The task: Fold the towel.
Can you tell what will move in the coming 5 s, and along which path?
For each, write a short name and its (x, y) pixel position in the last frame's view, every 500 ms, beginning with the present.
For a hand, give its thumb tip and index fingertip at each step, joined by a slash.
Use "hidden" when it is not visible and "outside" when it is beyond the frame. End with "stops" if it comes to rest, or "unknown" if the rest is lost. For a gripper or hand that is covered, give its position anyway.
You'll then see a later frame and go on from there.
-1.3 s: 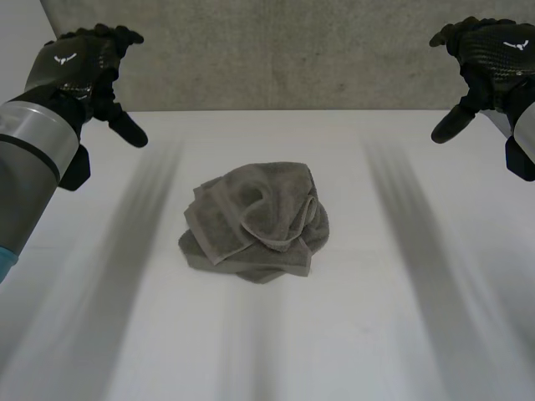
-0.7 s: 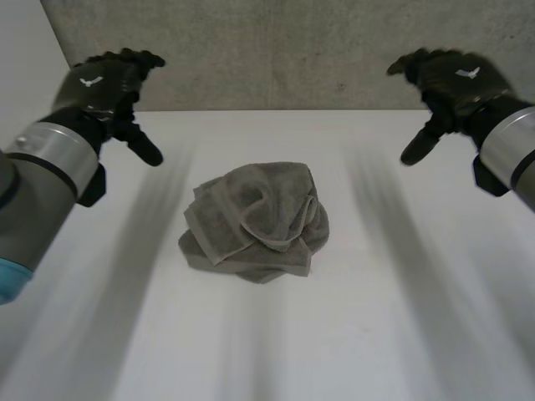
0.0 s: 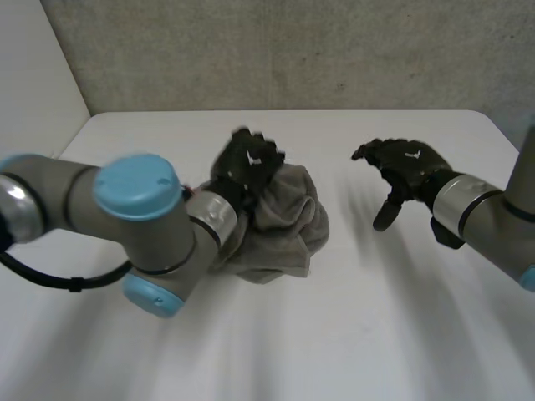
gray towel: (256, 221) (239, 180) (234, 158) (270, 221) (269, 244) (264, 238) (263, 222) (258, 194) (248, 135) (242, 122) (251, 201)
left robot hand: (255, 206)/(283, 156) (206, 135)/(218, 86) (169, 98)/(169, 53) (180, 189)/(187, 164) (172, 202)/(178, 182) (164, 195)/(171, 175) (155, 176)/(162, 155) (136, 138)/(145, 114) (120, 71)/(129, 54) (132, 81)/(142, 69) (164, 205)/(172, 182)
right robot hand: (378, 226)/(353, 157) (337, 180)/(321, 128) (311, 156)/(300, 120) (346, 229)/(318, 189) (372, 296)/(326, 223) (350, 322)/(315, 257) (350, 266)/(327, 222) (382, 166)/(364, 137) (406, 64)/(391, 52) (388, 83)/(374, 76) (361, 214)/(347, 195)

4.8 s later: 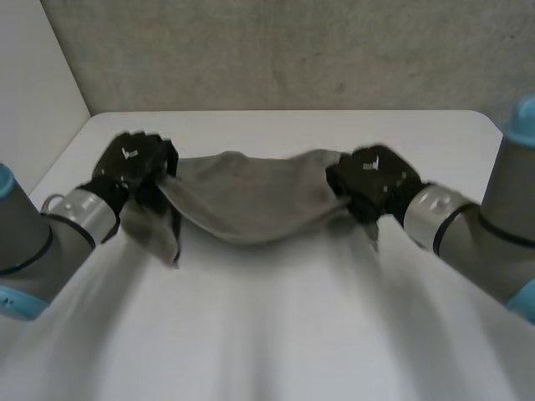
gray towel: (249, 199) (254, 205) (258, 211) (266, 217) (280, 222) (286, 220) (281, 206) (276, 193) (273, 188) (274, 198) (274, 200)
left robot hand: (163, 197)/(172, 173) (164, 216)/(171, 196) (166, 236)/(169, 220) (160, 234)/(163, 219) (145, 200)/(150, 181) (134, 186)/(142, 163) (131, 202)/(142, 175) (127, 218)/(143, 186) (126, 233)/(145, 197) (126, 246)/(150, 205) (128, 254)/(155, 214)
right robot hand: (351, 208)/(336, 190) (376, 222)/(363, 204) (401, 236)/(390, 219) (417, 226)/(406, 209) (418, 181)/(405, 162) (419, 163)/(405, 145) (418, 187)/(405, 170) (418, 211)/(406, 195) (419, 229)/(408, 214) (423, 239)/(412, 224) (424, 241)/(414, 227)

